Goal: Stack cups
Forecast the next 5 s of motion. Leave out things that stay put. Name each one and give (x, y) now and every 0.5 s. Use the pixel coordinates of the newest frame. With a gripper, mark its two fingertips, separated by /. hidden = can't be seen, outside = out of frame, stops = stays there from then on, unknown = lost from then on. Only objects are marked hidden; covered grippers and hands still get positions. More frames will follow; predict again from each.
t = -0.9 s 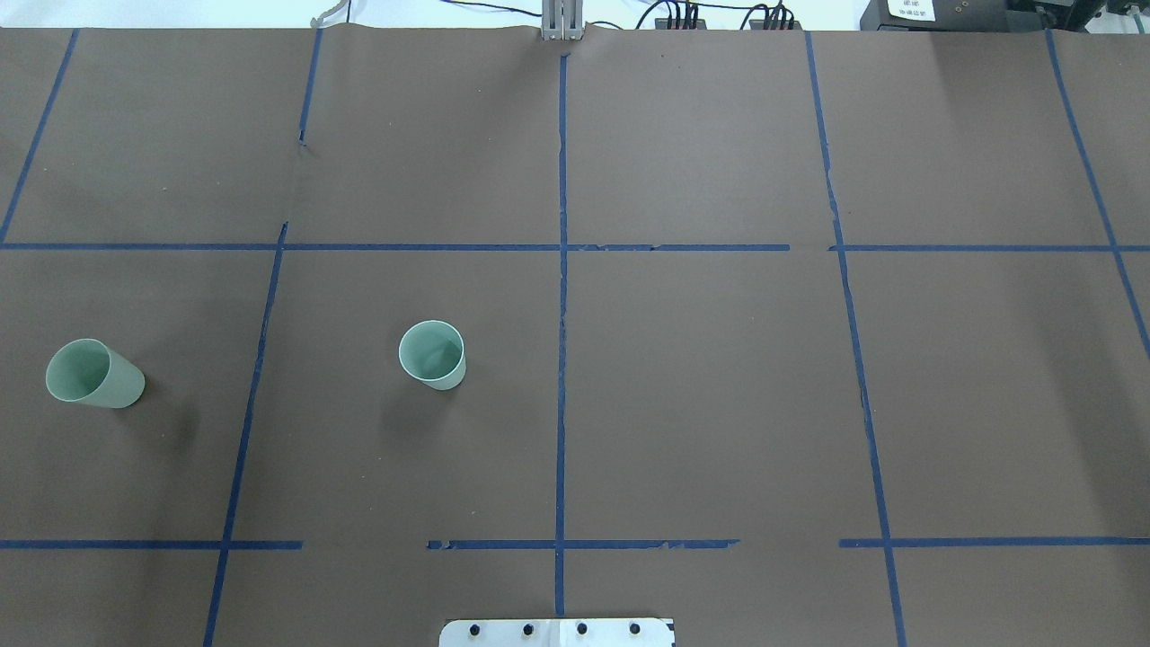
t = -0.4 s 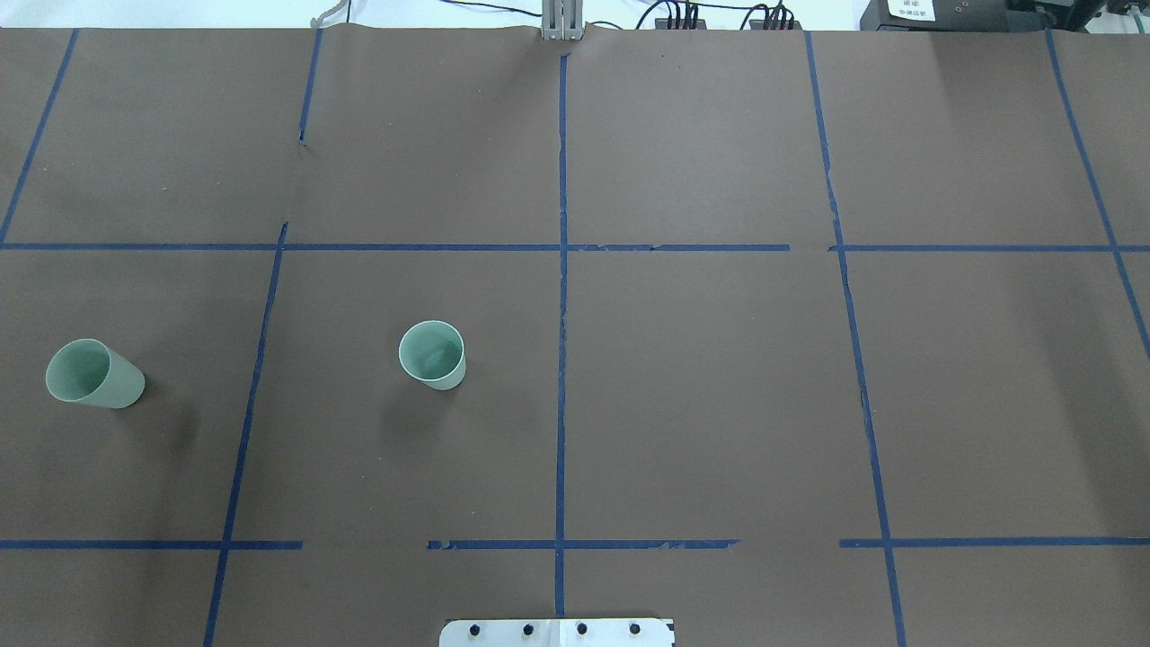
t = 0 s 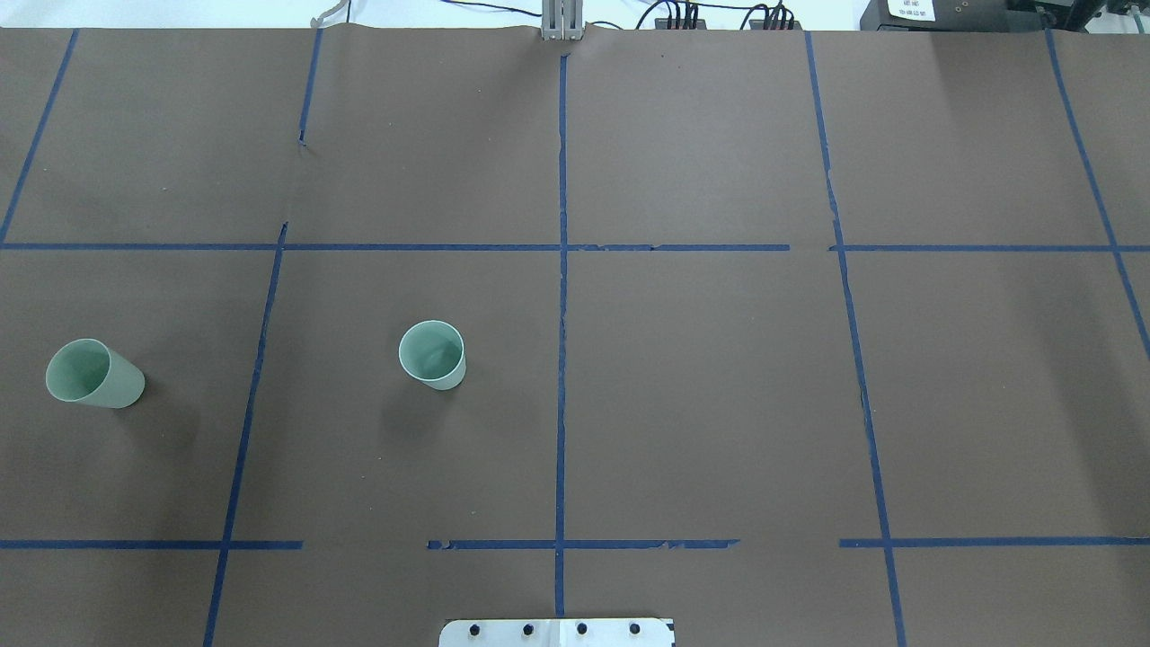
mint green cup: (95, 374) (95, 374) (95, 374) (95, 374) (95, 374) (98, 373) (104, 369) (125, 337) (206, 310) (316, 329) (387, 334)
robot's left gripper: outside outside (24, 309)/(93, 308) (62, 332)/(133, 329) (88, 357)/(157, 354) (118, 366)/(148, 364) (128, 359)/(130, 359) (136, 324)/(138, 324) (220, 283)/(222, 282) (346, 304)/(348, 303) (419, 305)/(421, 304)

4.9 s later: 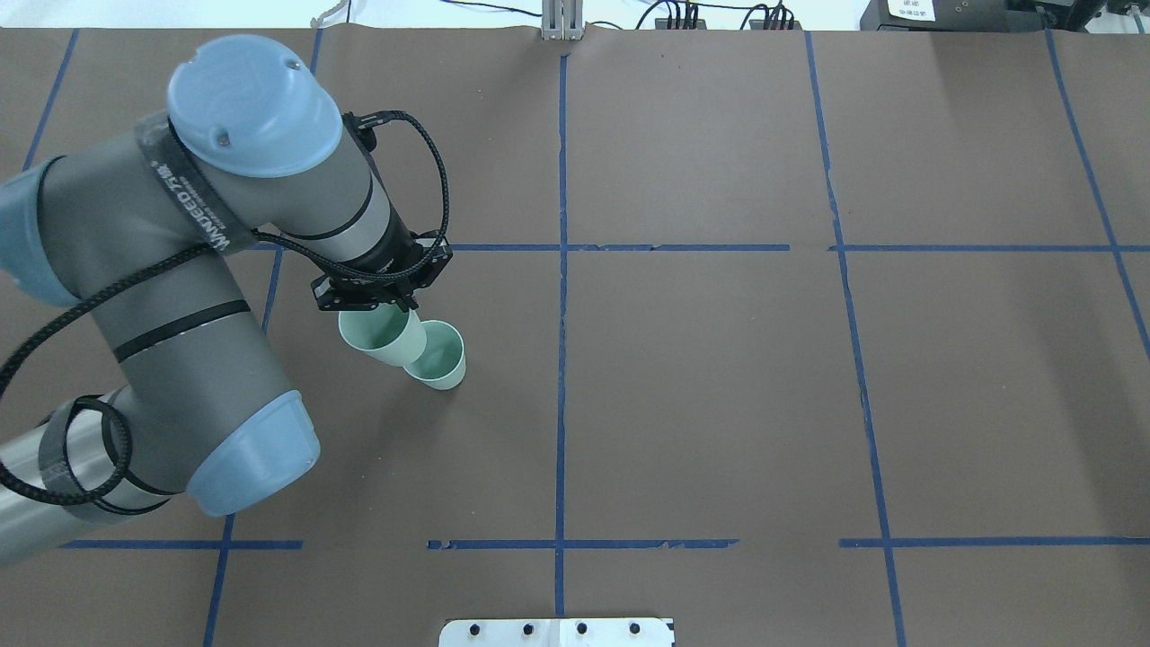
mint green cup: (383, 332) (398, 338) (413, 344) (427, 347) stops
robot's left gripper: (407, 302)/(409, 301) (435, 313)/(437, 312) (436, 313)/(438, 313) (430, 312)/(444, 307) (379, 317)/(450, 288) (263, 292)/(347, 283) (15, 224)/(99, 248) outside outside outside outside

